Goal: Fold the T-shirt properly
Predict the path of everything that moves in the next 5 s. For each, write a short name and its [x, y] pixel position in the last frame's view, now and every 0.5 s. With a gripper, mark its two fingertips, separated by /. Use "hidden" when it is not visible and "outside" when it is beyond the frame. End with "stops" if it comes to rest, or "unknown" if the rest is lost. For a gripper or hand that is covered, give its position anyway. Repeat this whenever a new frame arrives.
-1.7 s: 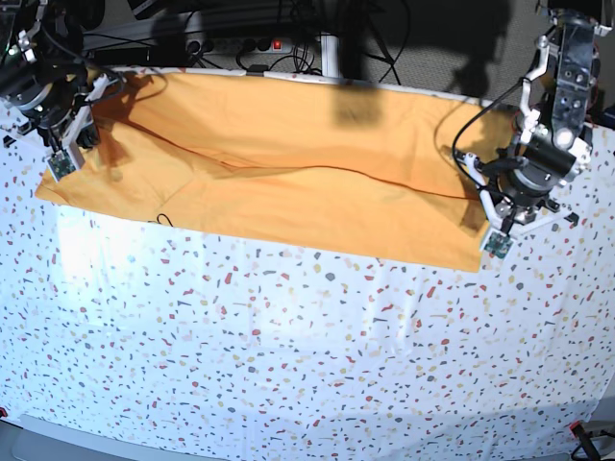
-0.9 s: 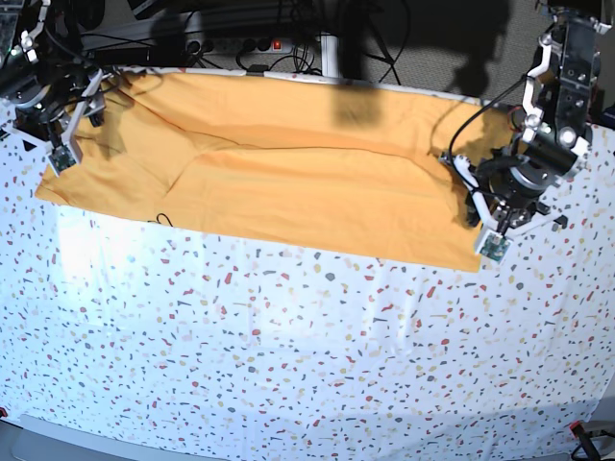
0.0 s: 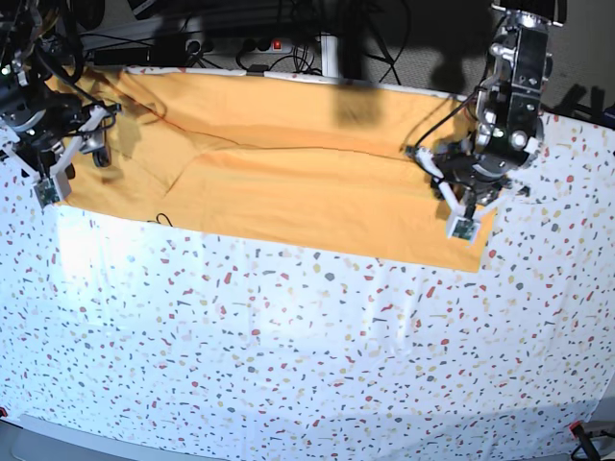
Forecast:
orange T-shirt: [279, 165] [289, 165] [300, 165] [303, 165] [304, 164] [304, 164] [303, 182] [302, 200] [296, 216] [288, 218] [280, 219]
robot's left gripper: [451, 200]/[436, 195] [515, 192]/[500, 188] [540, 202]/[525, 201] [539, 189]/[524, 187] [540, 191]/[526, 191] [491, 233]/[474, 232] [471, 193]/[456, 191] [470, 215]/[456, 214] [438, 239]/[424, 238] [434, 243]/[420, 242] [429, 245]/[415, 244]
robot's right gripper: [110, 172]/[79, 186] [110, 175]/[78, 189] [145, 180]/[115, 192] [154, 178]/[124, 189] [155, 175]/[124, 186] [142, 172]/[111, 183] [141, 139]/[113, 145] [135, 186]/[110, 186] [117, 220]/[93, 218] [113, 267]/[93, 264] [171, 183]/[152, 184]

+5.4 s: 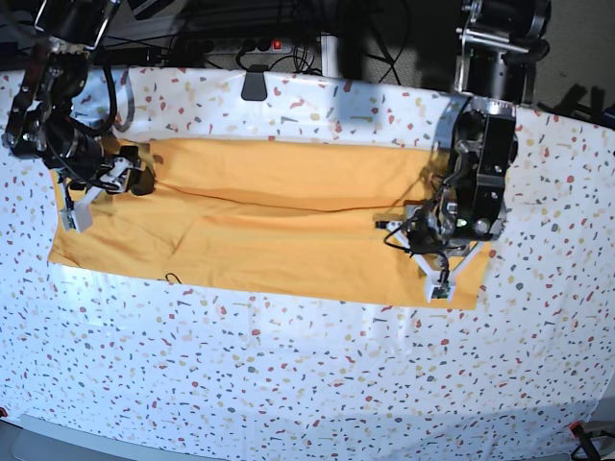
orange T-shirt: [274, 220] [274, 220] [274, 220] [274, 220] [274, 220] [274, 220] [273, 220] [272, 220] [269, 225] [244, 222] [219, 220]
robot's left gripper: [422, 242]/[408, 240] [471, 296]/[455, 294] [475, 297]/[451, 293] [485, 297]/[441, 289] [535, 292]/[495, 279] [505, 231]/[478, 230] [449, 220]/[430, 224] [445, 215]/[436, 217] [436, 235]/[435, 235] [346, 246]/[345, 246] [300, 244]/[299, 244]
robot's right gripper: [148, 200]/[125, 202] [154, 244]/[132, 246] [154, 246]/[130, 251] [159, 251]/[137, 257] [185, 234]/[164, 239] [186, 222]/[162, 231] [186, 222]/[162, 231] [186, 222]/[162, 231] [186, 221]/[162, 230] [183, 242]/[158, 251] [182, 244]/[158, 253]

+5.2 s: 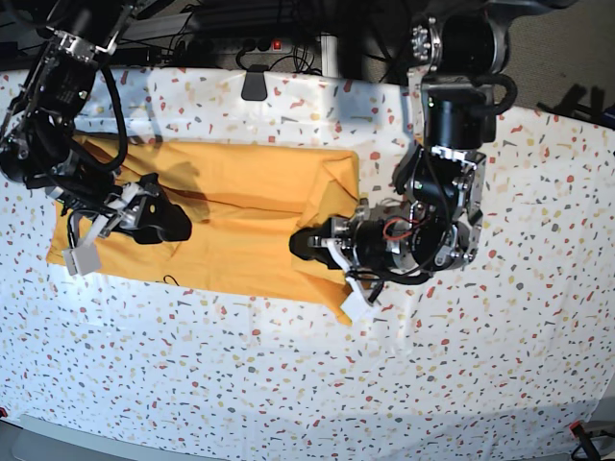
orange T-shirt: [209, 219] [206, 219] [204, 219] [203, 219] [202, 221] [202, 221] [202, 221] [202, 221] [203, 222] [224, 230] [235, 233]
robot's left gripper: [296, 241]/[295, 241] [267, 228]/[266, 228] [264, 245]/[241, 236] [257, 237]/[234, 229] [219, 209]/[196, 194] [224, 210]/[201, 193] [224, 208]/[201, 191] [224, 208]/[202, 191] [226, 207]/[203, 190] [226, 192]/[205, 174] [282, 239]/[257, 210]
robot's right gripper: [183, 244]/[159, 254] [183, 245]/[160, 255] [183, 245]/[160, 255] [183, 251]/[159, 260] [175, 336]/[155, 349] [72, 315]/[47, 315] [47, 232]/[32, 222] [59, 220]/[46, 209] [91, 221]/[81, 217] [100, 247]/[98, 246] [101, 281]/[100, 280]

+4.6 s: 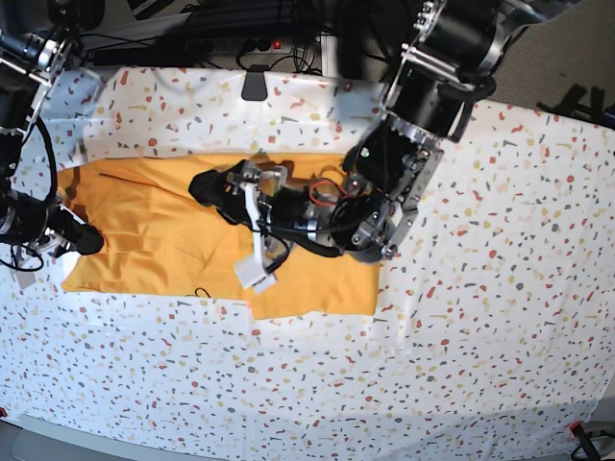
orange T-shirt: [229, 231] [236, 233] [264, 238] [299, 240] [313, 239] [312, 237] [316, 236] [327, 231] [331, 227] stops
robot's left gripper: [221, 202]/[200, 181] [294, 243]/[269, 215] [380, 257]/[349, 235] [366, 229]/[335, 209] [366, 233]/[336, 212] [378, 272]/[347, 249] [486, 302]/[455, 283] [522, 299]/[490, 282] [521, 299]/[490, 282] [520, 301]/[489, 284] [504, 307]/[471, 291]
robot's right gripper: [97, 257]/[96, 257] [105, 284]/[104, 283] [179, 313]/[178, 312] [292, 316]/[291, 316] [332, 311]/[331, 310] [322, 309]/[321, 309] [328, 306]/[326, 306] [368, 279]/[366, 280] [409, 257]/[393, 262] [428, 316]/[422, 318] [334, 380]/[318, 385]

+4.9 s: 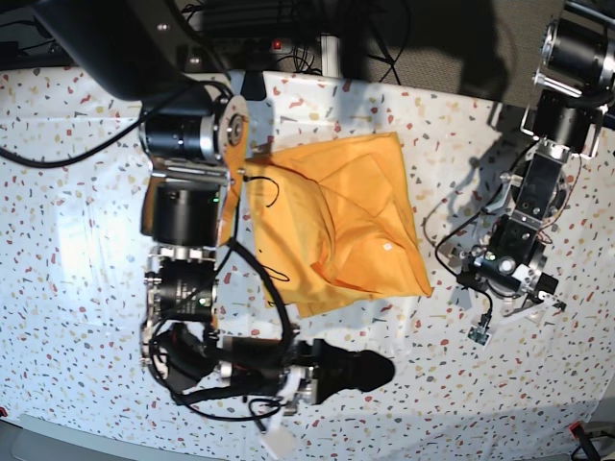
robot's left gripper: [519, 302]/[487, 285] [402, 319]/[369, 291] [380, 217]/[354, 185] [402, 212]/[371, 185] [391, 206]/[357, 182] [335, 241]/[299, 214] [322, 212]/[289, 187] [302, 227]/[271, 197] [367, 287]/[334, 258] [291, 238]/[265, 204] [334, 322]/[306, 286]
robot's right gripper: [381, 387]/[369, 391] [213, 298]/[196, 303] [170, 279]/[154, 283] [172, 282]/[156, 285] [172, 282]/[156, 285] [186, 290]/[171, 293] stops

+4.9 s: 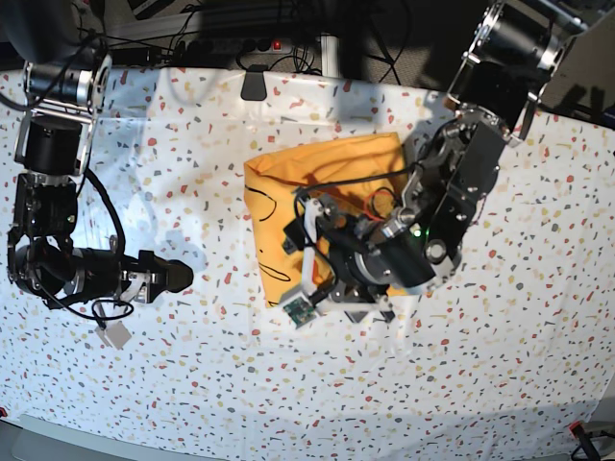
robot's left gripper: [318, 279]/[292, 243] [367, 292]/[337, 261] [382, 275]/[350, 249] [342, 260]/[314, 238] [346, 257]/[343, 255] [354, 253]/[354, 253] [361, 201]/[360, 200] [387, 168]/[387, 168] [401, 156]/[381, 144] [427, 196]/[389, 176] [382, 202]/[346, 182]
robot's right gripper: [187, 290]/[172, 293] [187, 289]/[172, 292] [187, 289]/[172, 292] [186, 290]/[171, 293] [186, 290]/[171, 293] [186, 290]/[171, 293] [186, 289]/[171, 292] [187, 290]/[172, 293] [187, 290]/[172, 293] [195, 301]/[180, 303] [309, 344]/[289, 352]

